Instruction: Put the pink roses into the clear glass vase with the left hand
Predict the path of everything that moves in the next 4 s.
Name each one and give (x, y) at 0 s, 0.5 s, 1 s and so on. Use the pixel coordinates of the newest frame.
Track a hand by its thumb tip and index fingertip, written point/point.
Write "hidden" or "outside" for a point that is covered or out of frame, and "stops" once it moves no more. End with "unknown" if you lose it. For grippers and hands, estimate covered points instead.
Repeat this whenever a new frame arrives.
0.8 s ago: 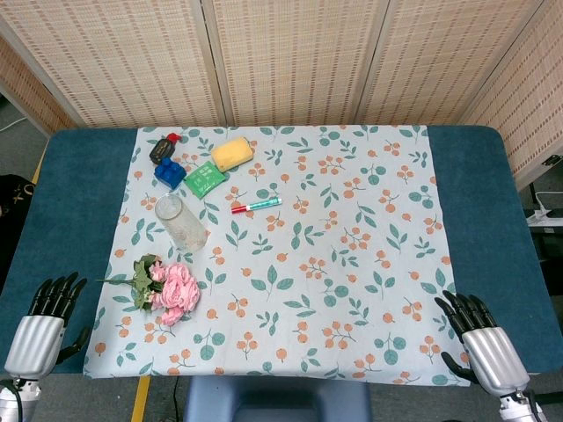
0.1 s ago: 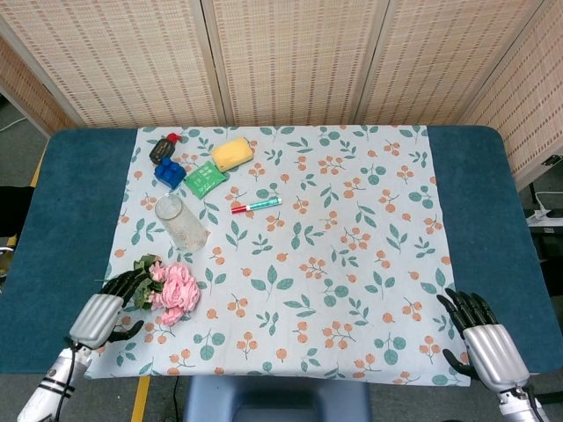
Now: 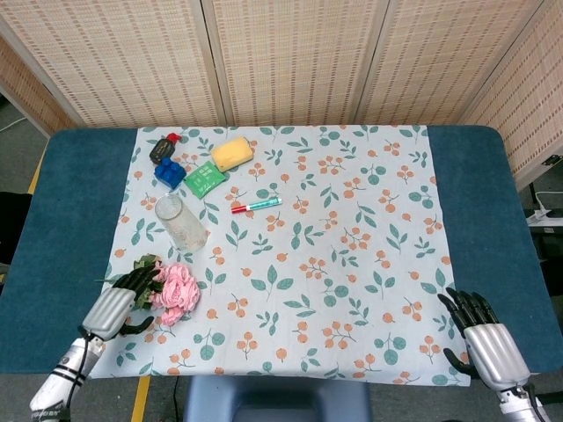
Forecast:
pink rose bouquet: (164, 288) (164, 289) (161, 284) (110, 244) (67, 165) (101, 162) (150, 178) (168, 199) (163, 210)
left robot hand: (153, 317)/(160, 271) (162, 310)/(170, 270) (160, 300)/(165, 263) (115, 263)/(118, 234) (83, 193)/(84, 171) (113, 188)/(114, 168) (153, 205)/(154, 177) (165, 232)/(158, 171) (157, 250)/(140, 196)

